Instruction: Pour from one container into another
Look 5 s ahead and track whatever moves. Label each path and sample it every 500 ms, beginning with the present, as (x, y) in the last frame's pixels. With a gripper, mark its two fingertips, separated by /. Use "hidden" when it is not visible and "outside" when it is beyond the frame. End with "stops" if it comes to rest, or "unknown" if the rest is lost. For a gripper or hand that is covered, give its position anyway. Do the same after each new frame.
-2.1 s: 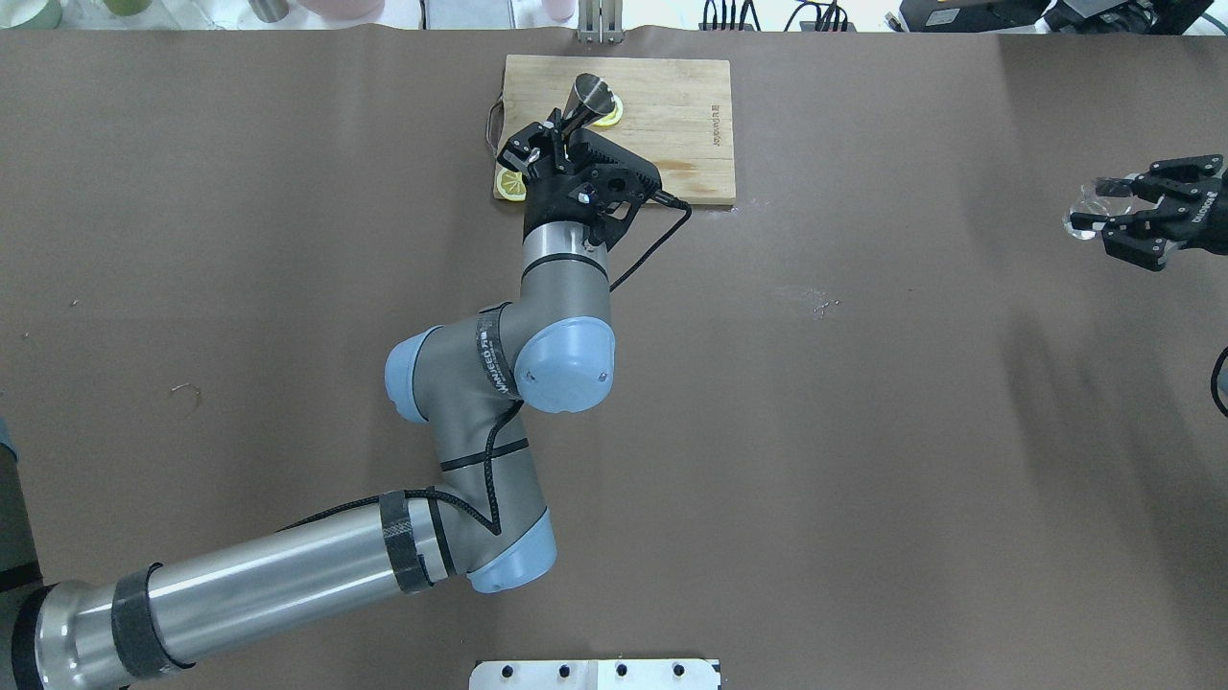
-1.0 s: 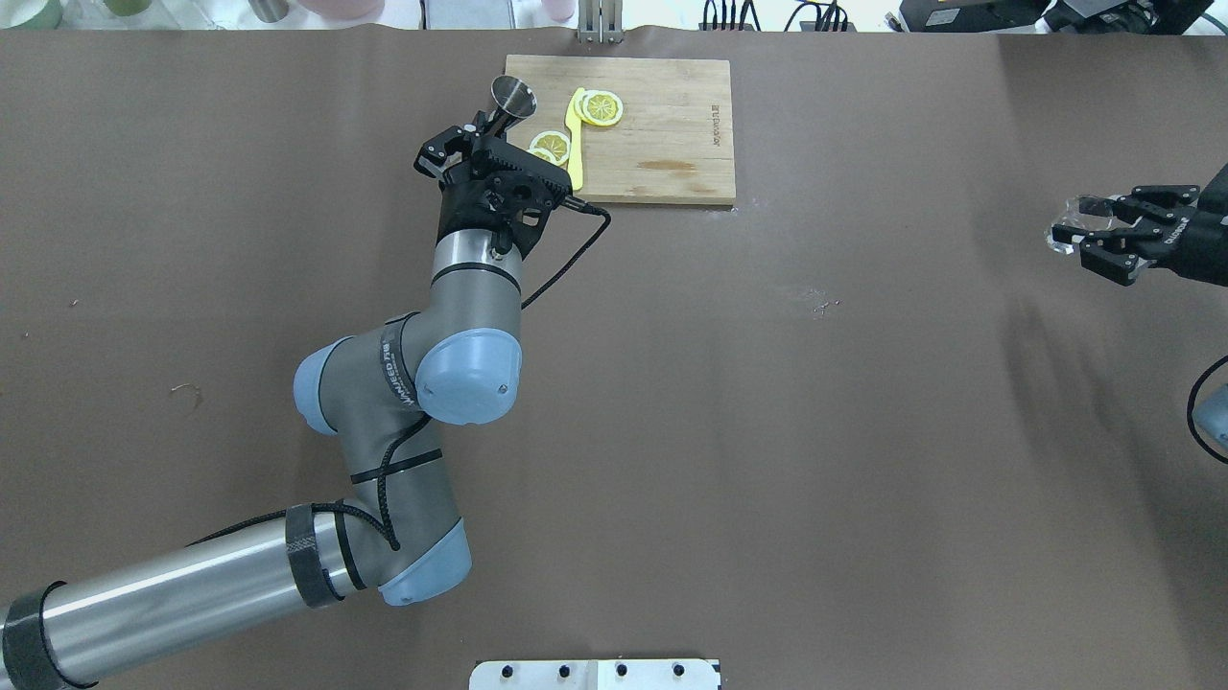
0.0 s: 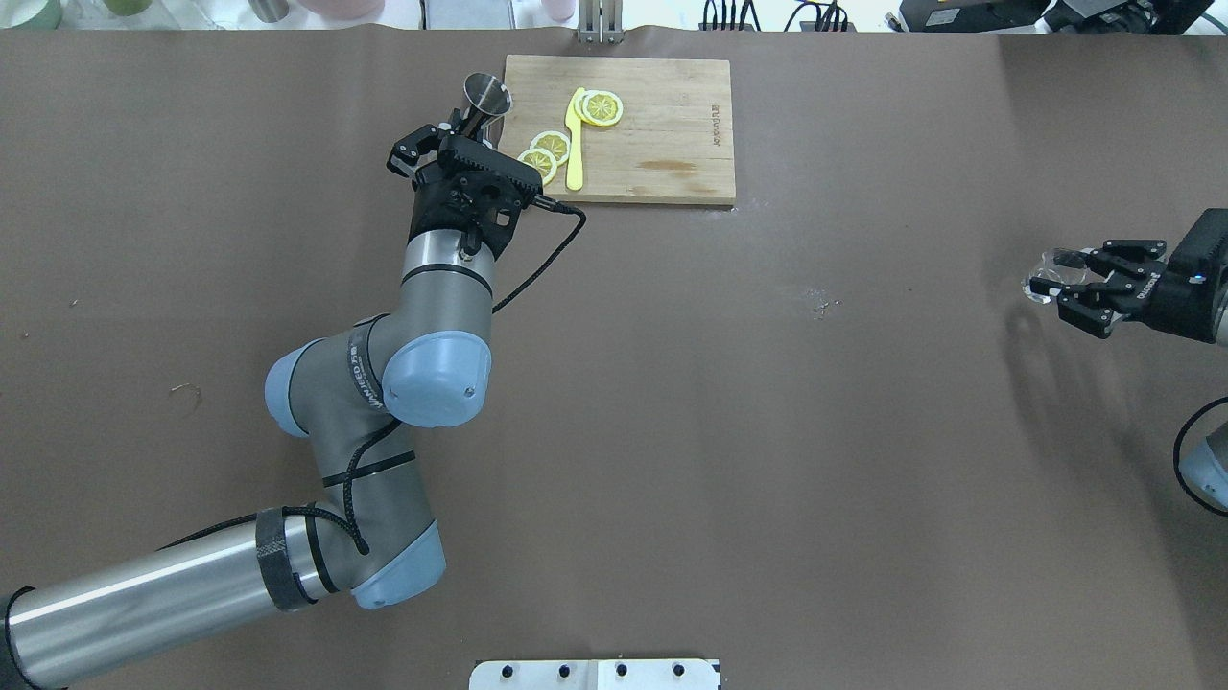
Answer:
steel jigger: (478, 115) (469, 116) (442, 122) (400, 128) (329, 156) (255, 187) (189, 214) (154, 230) (132, 253) (131, 265) (132, 275)
small clear glass: (1053, 276) (1055, 297) (1055, 304) (1055, 307) (1055, 308) (1055, 311) (1054, 316) stops
robot's left gripper: (458, 117)/(475, 125) (454, 119)/(472, 126) (432, 121)/(451, 125) (391, 127)/(411, 131) (326, 152)/(346, 155) (249, 183)/(269, 186) (187, 207)/(207, 210) (146, 227)/(166, 229) (137, 247)/(155, 248) (136, 259)/(153, 260) (139, 269)/(155, 269)
robot's right gripper: (1031, 280)/(1053, 255) (1036, 300)/(1057, 275) (1038, 307)/(1059, 281) (1038, 310)/(1059, 283) (1038, 310)/(1059, 284) (1038, 317)/(1058, 291) (1038, 320)/(1058, 293) (1038, 320)/(1057, 293) (1038, 321)/(1058, 292) (1034, 324)/(1058, 289) (1034, 328)/(1066, 277)

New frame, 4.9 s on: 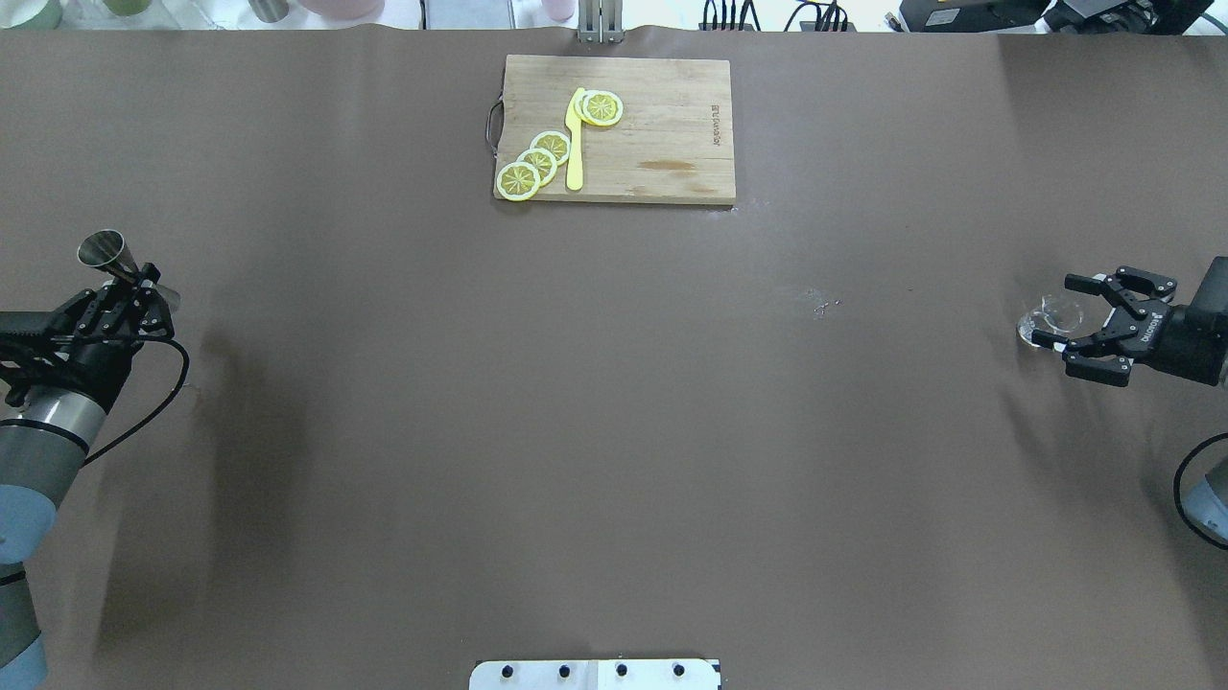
steel jigger: (132, 274) (132, 278) (133, 278) (134, 278) (136, 280) (139, 280) (142, 280) (145, 282) stops
robot's left gripper: (138, 267)/(155, 267) (139, 273)/(155, 273) (136, 275)/(153, 275) (138, 275)/(155, 275) (141, 276)/(158, 276) (148, 276)/(164, 276) (149, 276)/(165, 276) (144, 275)/(167, 275) (142, 275)/(171, 275) (135, 276)/(178, 276) (119, 282)/(191, 281)
robot's right gripper: (1032, 330)/(1064, 280) (1060, 306)/(1092, 254) (1101, 256)/(1136, 205) (1155, 216)/(1194, 166) (1181, 181)/(1226, 145) (1170, 177)/(1226, 156) (1147, 212)/(1209, 201) (1144, 248)/(1211, 241) (1218, 286)/outside outside outside

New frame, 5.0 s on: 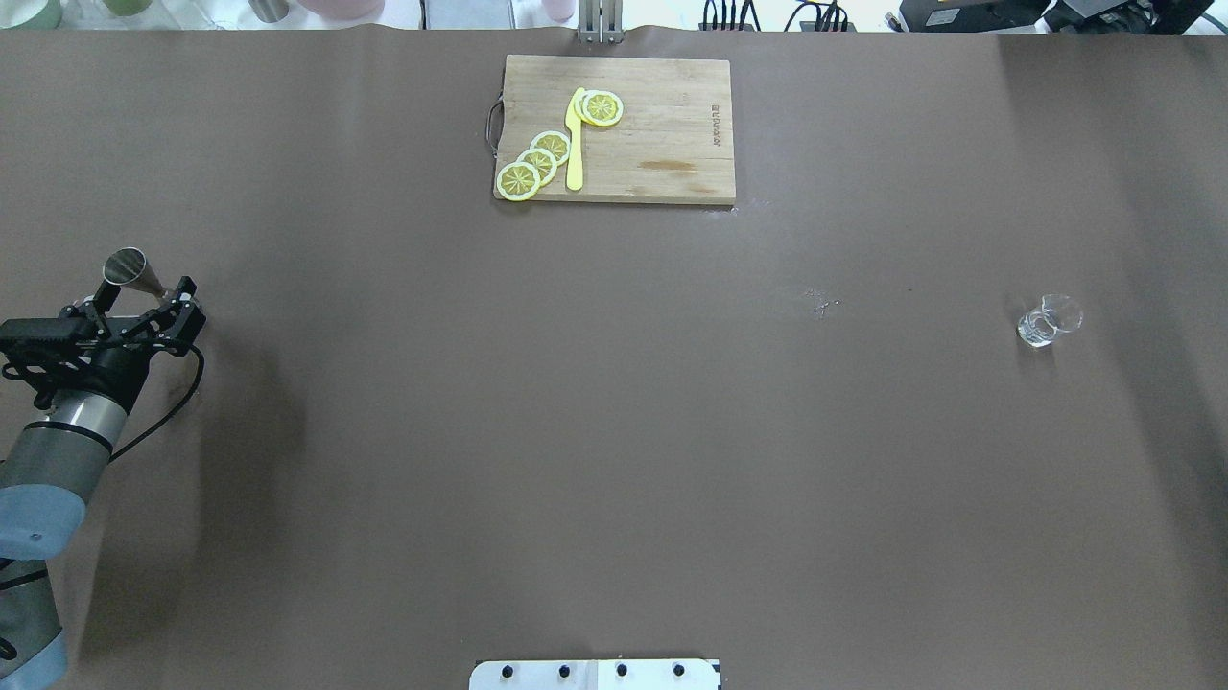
robot's left gripper: (119, 282)/(191, 281) (118, 281)/(190, 280) (106, 279)/(179, 278) (88, 279)/(163, 279) (65, 271)/(144, 273) (73, 255)/(155, 262) (102, 244)/(185, 255) (185, 244)/(262, 258) (237, 204)/(312, 219) (202, 115)/(281, 142) (66, 72)/(144, 106)

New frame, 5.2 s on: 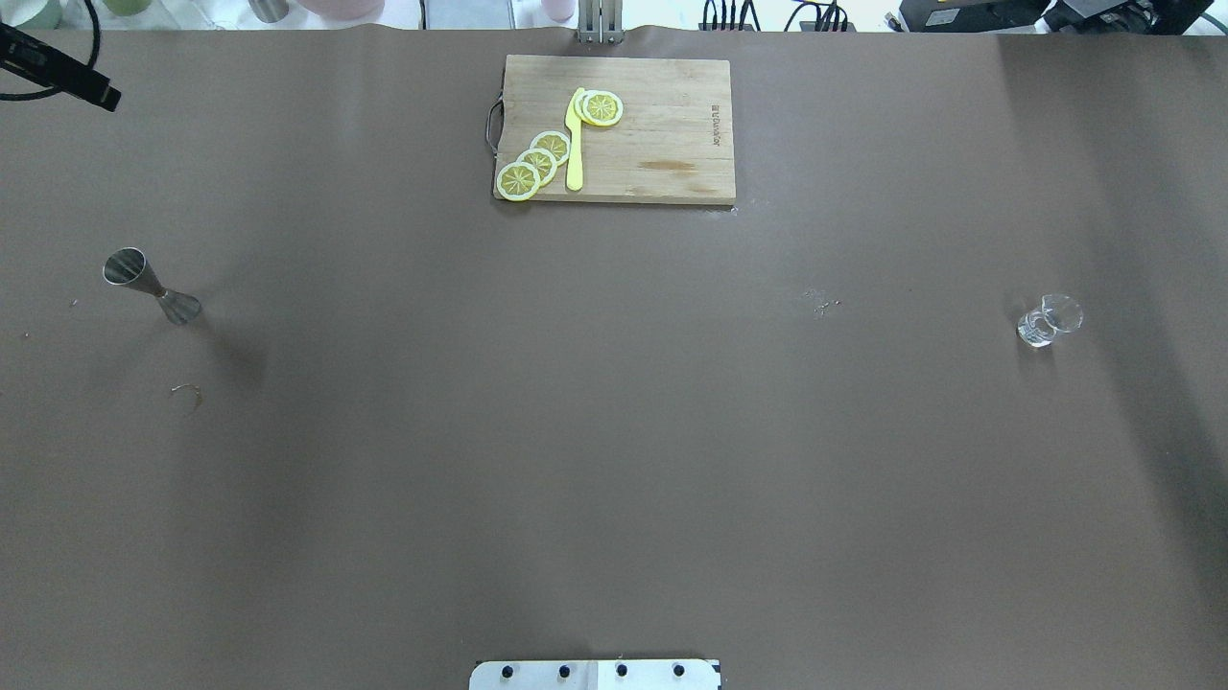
robot's left gripper: (11, 71)/(88, 104) outside outside outside outside outside stops

